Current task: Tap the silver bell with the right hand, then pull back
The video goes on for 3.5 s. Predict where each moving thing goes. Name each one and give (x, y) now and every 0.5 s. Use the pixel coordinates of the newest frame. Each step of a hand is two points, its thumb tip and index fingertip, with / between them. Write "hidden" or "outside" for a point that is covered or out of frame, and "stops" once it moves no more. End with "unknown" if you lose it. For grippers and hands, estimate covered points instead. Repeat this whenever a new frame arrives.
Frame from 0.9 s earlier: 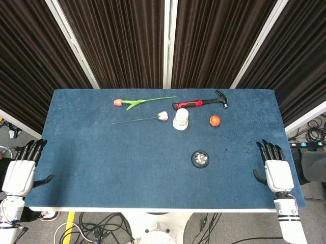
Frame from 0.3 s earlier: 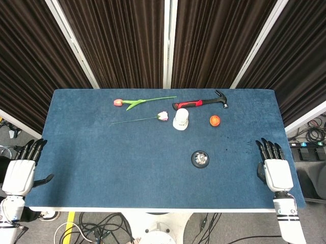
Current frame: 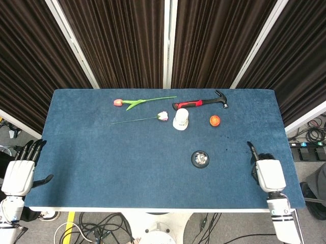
left robot hand: (52, 175)/(46, 141) (50, 176)/(43, 141) (48, 176)/(40, 141) (47, 176)/(39, 141) (46, 176)/(37, 141) (46, 176)/(37, 142) (46, 176)/(38, 142) (50, 176)/(43, 141)
right robot hand: (254, 165)/(248, 142) (226, 174)/(214, 156) (215, 172)/(204, 155) (215, 171)/(203, 154) (213, 172)/(201, 155) (212, 172)/(201, 155) (215, 170)/(204, 152) (251, 162)/(245, 140)

